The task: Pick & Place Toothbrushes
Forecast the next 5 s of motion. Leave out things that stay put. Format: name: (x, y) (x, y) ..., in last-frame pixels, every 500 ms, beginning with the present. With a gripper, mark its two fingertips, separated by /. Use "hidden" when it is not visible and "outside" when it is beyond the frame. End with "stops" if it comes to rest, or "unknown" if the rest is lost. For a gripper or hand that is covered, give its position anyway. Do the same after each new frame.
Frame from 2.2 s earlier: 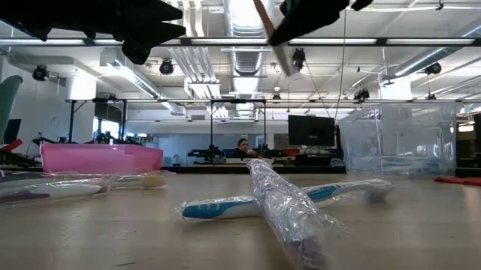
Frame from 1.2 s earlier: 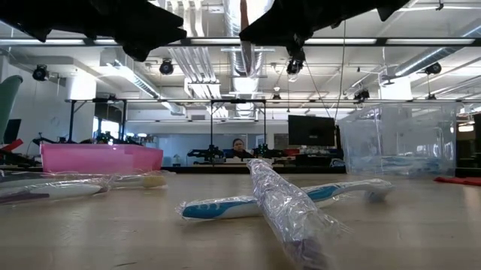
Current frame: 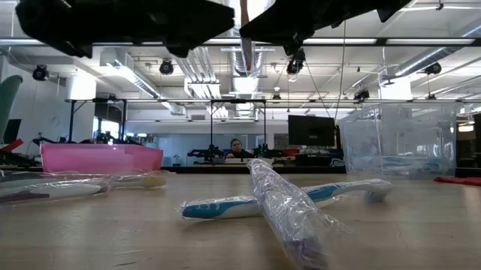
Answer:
wrapped orange and white toothbrush: (247, 36) (248, 39) (248, 39) (248, 39) (240, 42) (196, 55) (153, 67) (126, 91) (111, 122) (106, 138) (108, 144)
robot's left gripper: (231, 23)/(231, 14) (265, 18)/(269, 10) (253, 10)/(255, 3) (254, 9)/(254, 8) (253, 14)/(253, 13) (194, 45)/(195, 44) (144, 61)/(146, 61) (127, 96)/(128, 96) (108, 125)/(110, 126) (100, 141)/(102, 141) (100, 143)/(102, 144)
robot's right gripper: (240, 34)/(240, 35) (242, 38)/(242, 39) (242, 39)/(242, 40) (242, 39)/(242, 40) (247, 44)/(247, 49) (270, 69)/(273, 77) (270, 74)/(273, 82) (272, 78)/(276, 86) (273, 79)/(276, 87) (273, 80)/(276, 88) (275, 84)/(279, 92)

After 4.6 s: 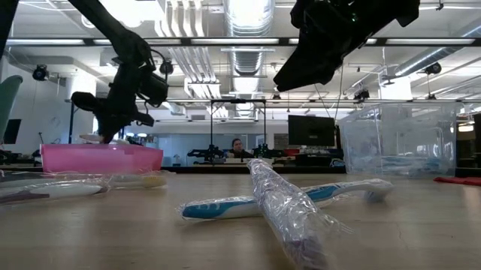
robot's left gripper: (99, 141)/(101, 142) (101, 144)/(104, 144) (100, 143)/(108, 145) (122, 127)/(131, 127) (154, 94)/(161, 91) (184, 59)/(189, 53) (190, 34)/(194, 28) (193, 67)/(195, 61) (189, 69)/(189, 62) (165, 49)/(165, 42) (141, 35)/(137, 25)
robot's right gripper: (274, 82)/(278, 90) (275, 84)/(279, 92) (276, 85)/(279, 92) (275, 84)/(279, 92) (275, 84)/(278, 92) (275, 84)/(278, 91) (271, 75)/(275, 84) (273, 5)/(269, 26) outside/(300, 12) (309, 48)/(328, 69) (263, 110)/(282, 120)

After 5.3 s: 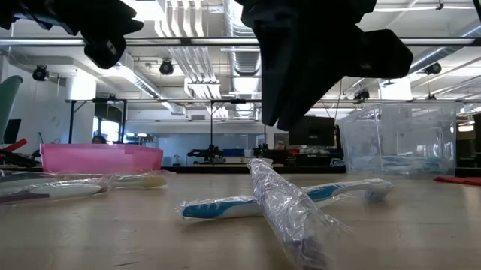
wrapped purple and white toothbrush: (290, 212) (290, 212) (308, 193) (330, 170) (353, 146) (370, 55) hidden hidden hidden hidden hidden
robot's left gripper: (140, 26)/(135, 15) (140, 26)/(135, 15) (140, 27)/(135, 16) (140, 30)/(135, 19) (140, 30)/(135, 19) (141, 34)/(135, 23) (141, 37)/(136, 26) stops
robot's right gripper: (272, 123)/(283, 127) (267, 131)/(279, 135) (249, 159)/(285, 169) (256, 186)/(283, 190) (271, 175)/(274, 175) (338, 55)/(338, 56) outside outside outside outside outside

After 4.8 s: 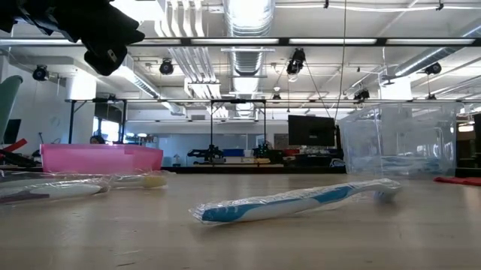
wrapped orange and white toothbrush: (87, 181) (87, 181) (87, 181) (87, 181) (87, 181) (87, 181) (87, 181) (87, 181) (87, 181) (89, 179) (94, 172)
robot's left gripper: (141, 37)/(136, 27) (141, 37)/(136, 27) (141, 37)/(136, 27) (132, 47)/(127, 37) (119, 36)/(117, 28) (119, 65)/(120, 58) (102, 91)/(101, 87) (83, 133)/(79, 132) (93, 151)/(90, 150) (85, 176)/(80, 178) (78, 189)/(74, 191)
robot's right gripper: outside outside outside (382, 34)/(386, 37) (336, 65)/(342, 65) (312, 98)/(321, 96) (297, 101)/(308, 98) (300, 107)/(311, 104) (303, 109)/(314, 104) (314, 110)/(325, 105) (314, 109)/(324, 105)

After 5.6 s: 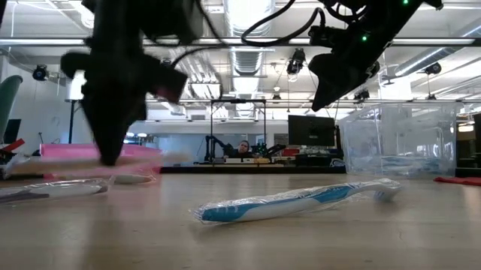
wrapped orange and white toothbrush: (99, 164) (166, 83) (147, 77) (132, 101) (116, 124) (107, 138) hidden hidden hidden hidden hidden
robot's left gripper: (105, 168)/(104, 168) (169, 84)/(170, 84) (148, 76)/(149, 76) (120, 107)/(121, 107) (107, 126)/(109, 127) (102, 141)/(104, 142) (99, 141)/(104, 143) (98, 140)/(106, 143) (105, 122)/(112, 123) (132, 87)/(139, 86) (176, 43)/(181, 36)

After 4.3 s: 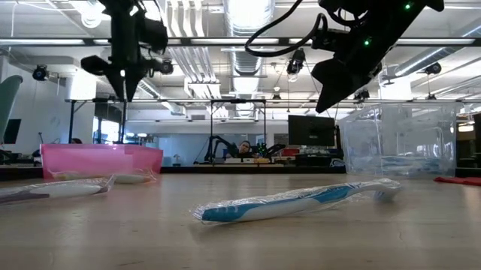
wrapped blue and white toothbrush: (295, 202) (295, 202) (295, 202) (295, 202) (295, 202) (295, 202) (295, 202) (289, 199) (281, 196) (227, 40) (216, 8)
robot's left gripper: (118, 101)/(126, 101) (155, 62)/(161, 58) (198, 25)/(202, 15) (199, 88)/(202, 77) (216, 114)/(226, 87) (236, 116)/(246, 91) (239, 204)/(250, 205) (226, 236)/(236, 246) (213, 213)/(214, 215) (198, 58)/(200, 58) (204, 19)/(205, 18)
robot's right gripper: (318, 112)/(327, 106) (309, 101)/(317, 98) (321, 97)/(326, 96) (333, 72)/(337, 72) (346, 76)/(347, 76) (355, 61)/(359, 61) (354, 62)/(360, 61) (355, 63)/(361, 63) (358, 64)/(361, 64) (354, 60)/(357, 60) (335, 35)/(339, 36)

